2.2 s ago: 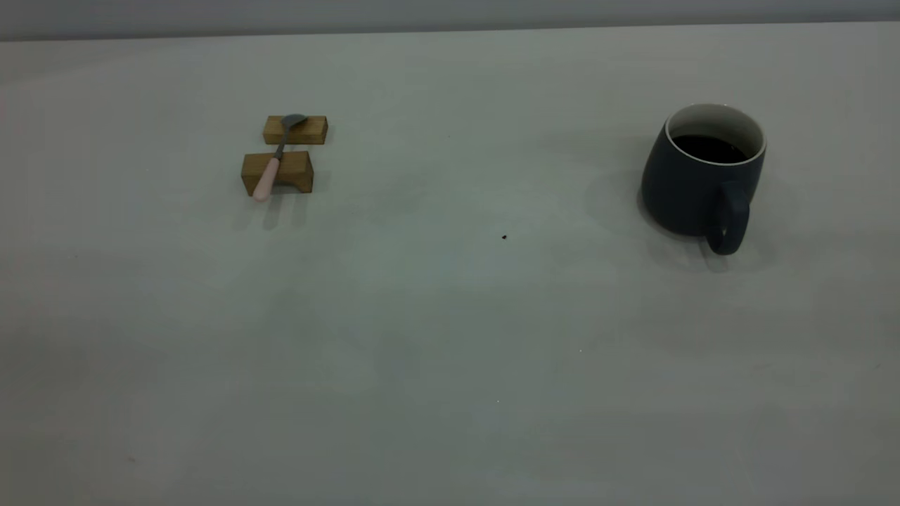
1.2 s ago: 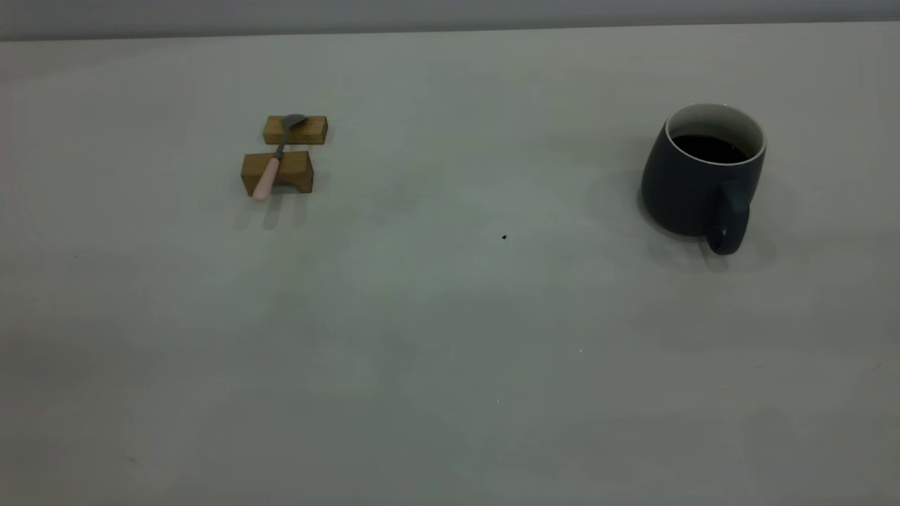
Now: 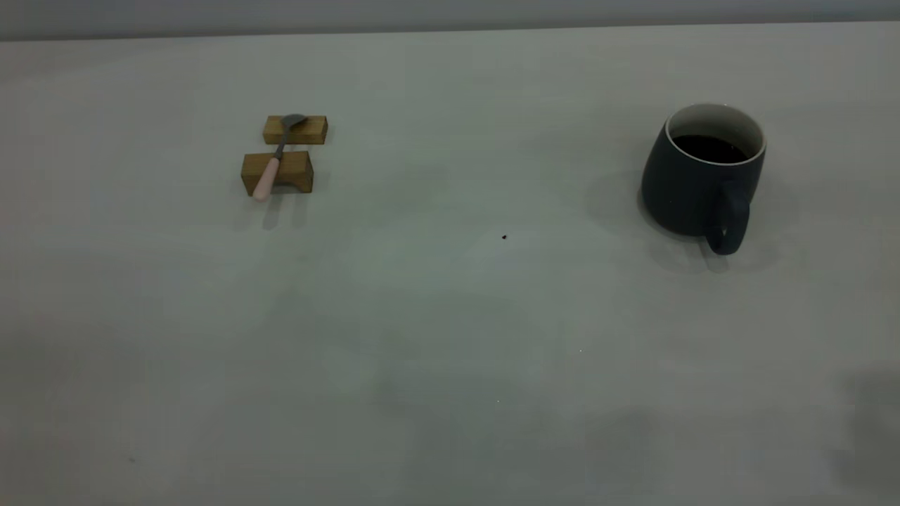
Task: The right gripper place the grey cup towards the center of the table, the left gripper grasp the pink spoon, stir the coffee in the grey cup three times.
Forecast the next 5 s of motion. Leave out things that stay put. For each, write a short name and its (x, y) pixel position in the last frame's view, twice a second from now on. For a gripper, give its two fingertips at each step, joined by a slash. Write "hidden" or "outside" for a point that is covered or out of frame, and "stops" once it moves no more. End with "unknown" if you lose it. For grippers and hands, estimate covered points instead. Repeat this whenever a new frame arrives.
dark grey cup of coffee: (703, 174) (703, 174) (703, 174) (703, 174) (701, 173) (671, 171) (589, 171) (507, 170) (491, 170) stops
robot's right gripper: outside outside (749, 192)/(834, 181) (720, 209)/(796, 197) (702, 211)/(765, 200) (719, 208)/(735, 205) (635, 200)/(650, 195) (530, 207)/(544, 200) (513, 228)/(562, 205) (618, 44)/outside outside

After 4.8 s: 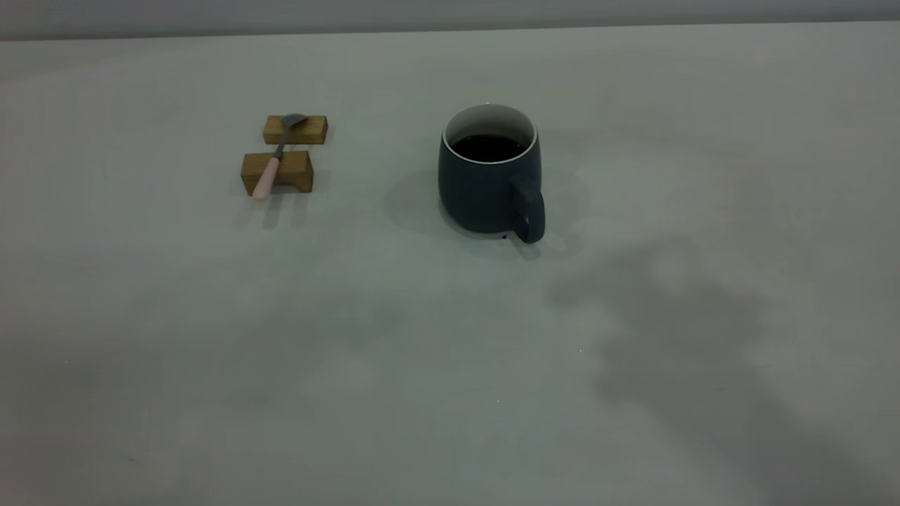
pink-handled spoon: (278, 157) (278, 157) (278, 157) (278, 157) (278, 157) (278, 157) (278, 157) (278, 157) (278, 157) (278, 157) (343, 97)
robot's left gripper: outside outside outside outside outside outside outside (39, 83)/(128, 91) (211, 171)/(279, 173) (260, 198)/(301, 196) (275, 107)/(292, 103)

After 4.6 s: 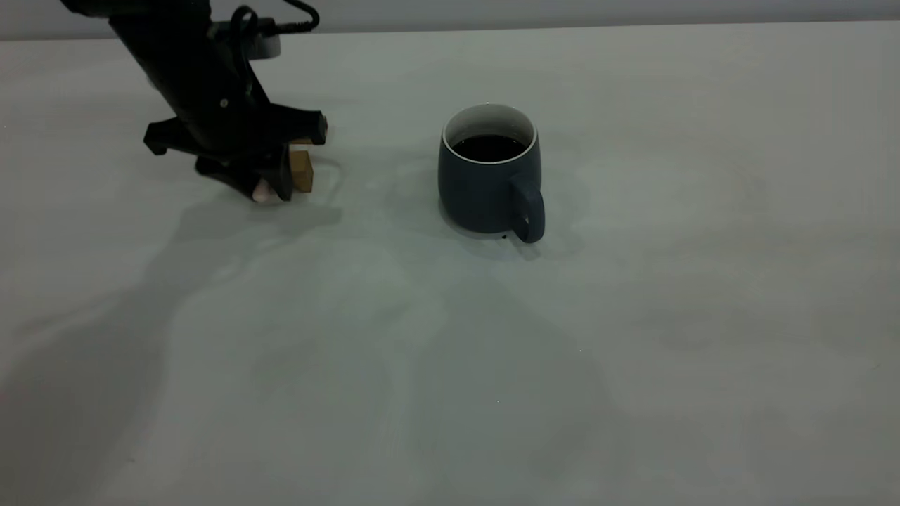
pink-handled spoon: (278, 157) (352, 89) (425, 20) (462, 51) (500, 82) (493, 120) (498, 108) (496, 122) (495, 101) (475, 130) (510, 129)
robot's left gripper: (267, 195)/(297, 194) (279, 93)/(297, 86) outside (525, 30)/(526, 20) (528, 68)/(529, 55) (522, 99)/(522, 91) (534, 68)/(534, 56) (507, 104)/(508, 95) (535, 69)/(537, 57) (502, 111)/(504, 99) (557, 101)/(562, 87)

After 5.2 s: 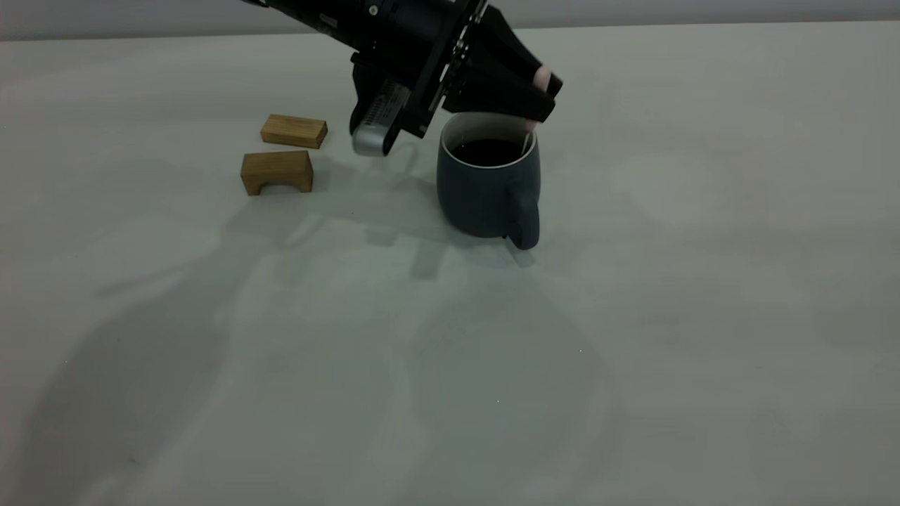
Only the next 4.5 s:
pink-handled spoon: (526, 136) (492, 150) (519, 148) stops
robot's left gripper: (556, 117)/(561, 103) (526, 147)/(533, 134) (432, 158)/(485, 108) outside outside outside outside outside stops

